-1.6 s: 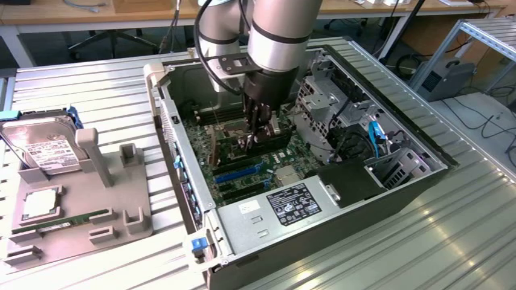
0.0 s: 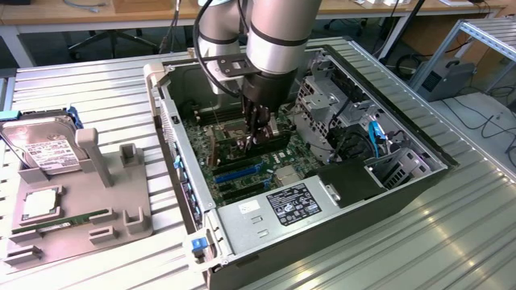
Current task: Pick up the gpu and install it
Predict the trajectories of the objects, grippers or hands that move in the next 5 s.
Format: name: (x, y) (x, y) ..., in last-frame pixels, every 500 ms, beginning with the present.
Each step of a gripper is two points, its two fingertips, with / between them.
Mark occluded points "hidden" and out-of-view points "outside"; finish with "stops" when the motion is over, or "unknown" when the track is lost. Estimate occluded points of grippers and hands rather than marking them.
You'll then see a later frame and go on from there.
graphics card: (249, 147) (249, 148) (249, 148) (248, 148) (248, 149) (248, 150) (247, 151) (247, 152) (247, 154) (247, 155) (245, 158)

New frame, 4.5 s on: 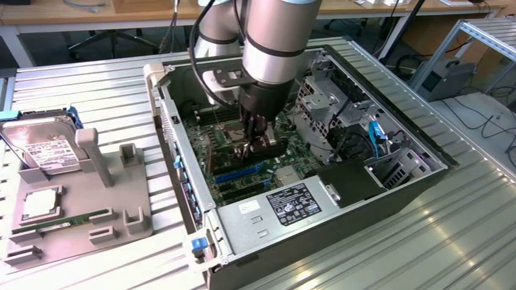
graphics card: (247, 155) (245, 158) (243, 161) (241, 164) (240, 165) (239, 166) (238, 168) stops
gripper: (248, 147)/(252, 154) (248, 148)/(251, 155) (243, 152)/(246, 159) (242, 155)/(245, 162) (239, 159)/(242, 166) (239, 159)/(242, 166) (238, 159)/(240, 167) stops

